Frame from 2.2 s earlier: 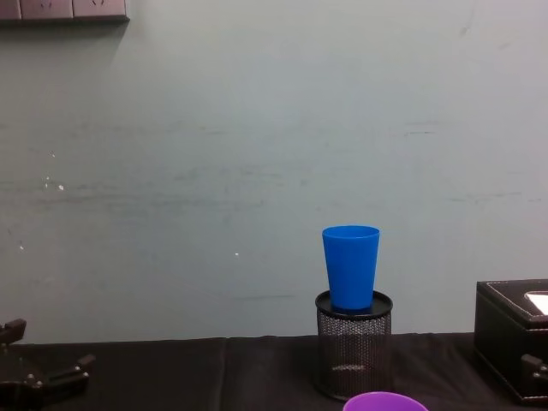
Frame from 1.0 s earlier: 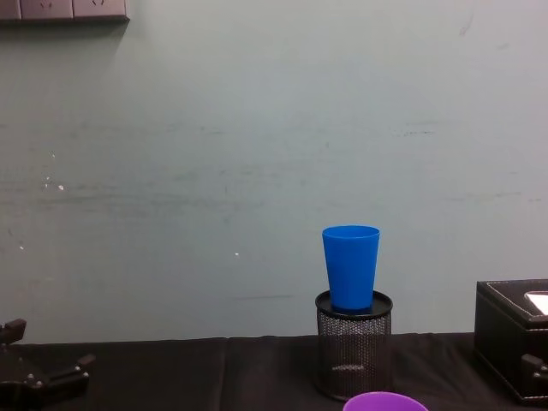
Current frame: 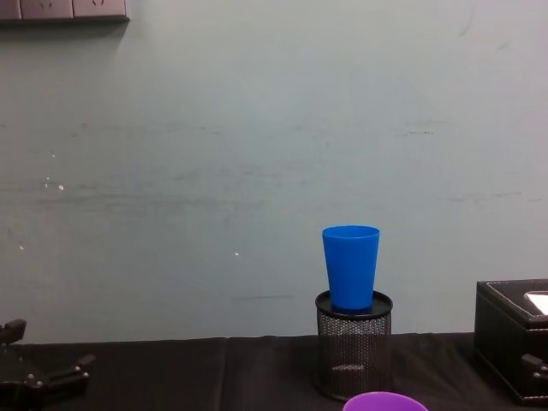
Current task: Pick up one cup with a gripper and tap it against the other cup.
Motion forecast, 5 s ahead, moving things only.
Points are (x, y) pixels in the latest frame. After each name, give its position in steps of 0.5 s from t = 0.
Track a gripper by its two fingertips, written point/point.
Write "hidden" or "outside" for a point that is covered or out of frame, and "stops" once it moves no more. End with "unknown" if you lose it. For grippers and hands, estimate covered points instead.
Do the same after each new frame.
purple plastic cup: (385, 408) (385, 408) (385, 408) (385, 408) (383, 407) (381, 407) (384, 408) (386, 406) (394, 385) (408, 308) (403, 281)
robot's right gripper: (528, 364)/outside (528, 364)/outside (520, 373)/outside outside outside outside/(402, 403) outside/(396, 394) outside/(390, 397) (350, 388)/(391, 353) (371, 262)/(409, 240) (364, 248)/(403, 228)

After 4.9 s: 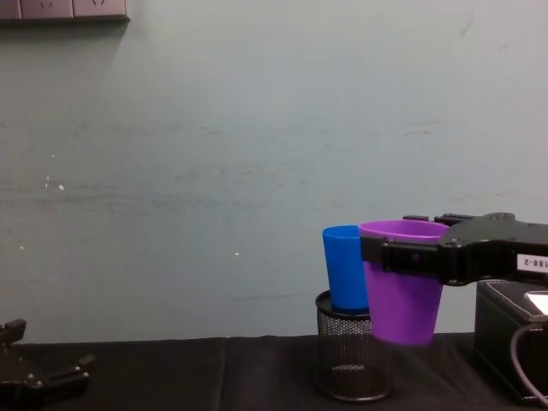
purple plastic cup: (403, 281) (403, 281) (403, 282) (403, 282) (403, 282) (403, 282) (403, 282) (403, 288) (402, 322) (387, 308) (370, 295)
robot's right gripper: (364, 247)/(403, 227) (364, 248)/(403, 228) (364, 248)/(403, 228) (364, 248)/(403, 228) (364, 248)/(403, 228) (364, 248)/(403, 228) (364, 248)/(403, 228) (364, 248)/(403, 228) (365, 289)/(403, 270) (352, 278)/(389, 261) (335, 266)/(371, 252)

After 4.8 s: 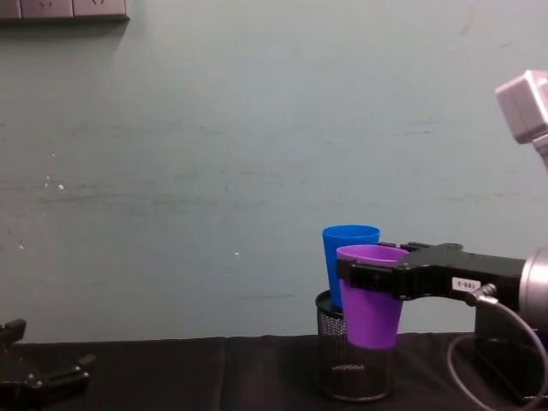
purple plastic cup: (372, 296) (366, 292) (366, 281) (364, 273) (362, 266) (361, 259) stops
robot's right gripper: (339, 267)/(375, 252) (336, 265)/(371, 251) (336, 254)/(370, 241) (336, 247)/(370, 234) (334, 240)/(368, 228) (333, 232)/(368, 220) stops

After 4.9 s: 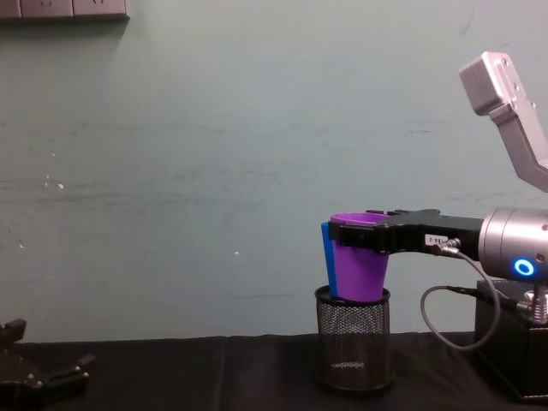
purple plastic cup: (360, 256) (360, 256) (360, 256) (360, 256) (360, 256) (360, 256) (356, 263) (352, 271) (356, 276) (372, 338) (391, 388)
robot's right gripper: (332, 230)/(366, 219) (332, 230)/(366, 219) (332, 230)/(366, 219) (332, 230)/(366, 219) (332, 230)/(366, 219) (332, 230)/(366, 219) (332, 230)/(366, 219) (322, 243)/(357, 230) (322, 239)/(360, 224) (328, 315)/(368, 288) (352, 388)/(394, 356)

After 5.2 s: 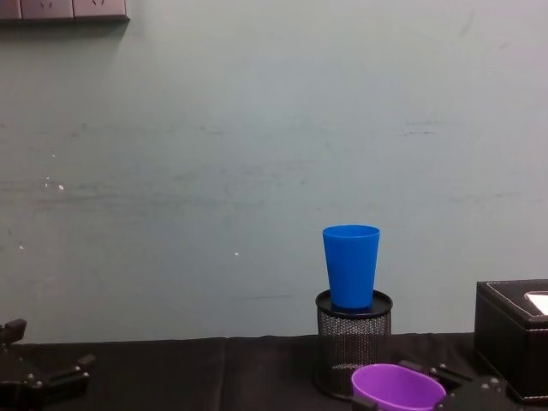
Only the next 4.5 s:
robot's right gripper: (356, 405)/(398, 372) outside/(399, 383) outside/(400, 382) outside/(407, 378) (365, 319)/(430, 282) (449, 315)/(524, 300) (453, 361)/(527, 350) (447, 372)/(520, 362) stops

